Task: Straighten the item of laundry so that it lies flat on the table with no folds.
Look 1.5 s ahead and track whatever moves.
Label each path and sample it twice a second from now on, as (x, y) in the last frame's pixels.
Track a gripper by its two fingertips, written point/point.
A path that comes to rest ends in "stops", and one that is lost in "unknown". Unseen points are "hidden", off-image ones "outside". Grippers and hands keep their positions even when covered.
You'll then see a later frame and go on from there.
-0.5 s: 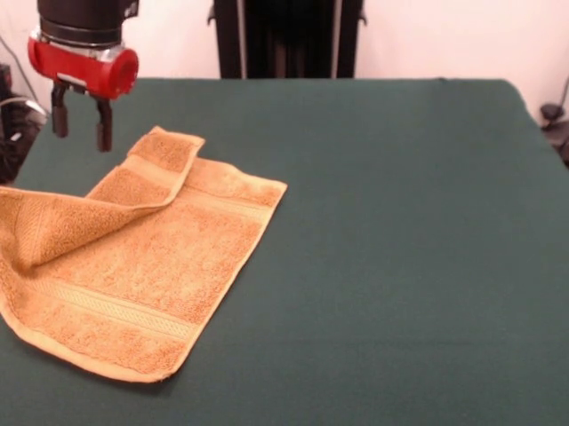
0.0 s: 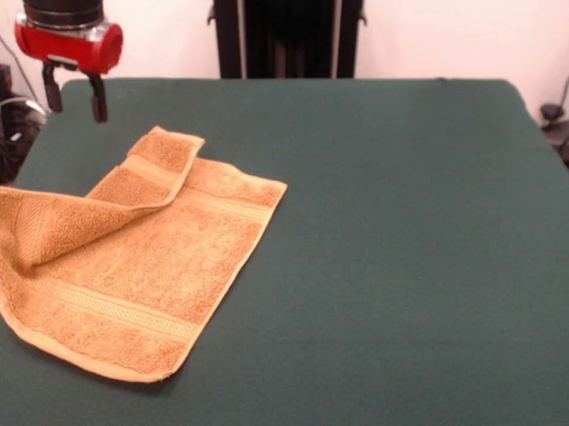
gripper: (100, 119)/(69, 111) (81, 107)/(49, 99) (77, 106)/(44, 98) (84, 111)/(51, 103)

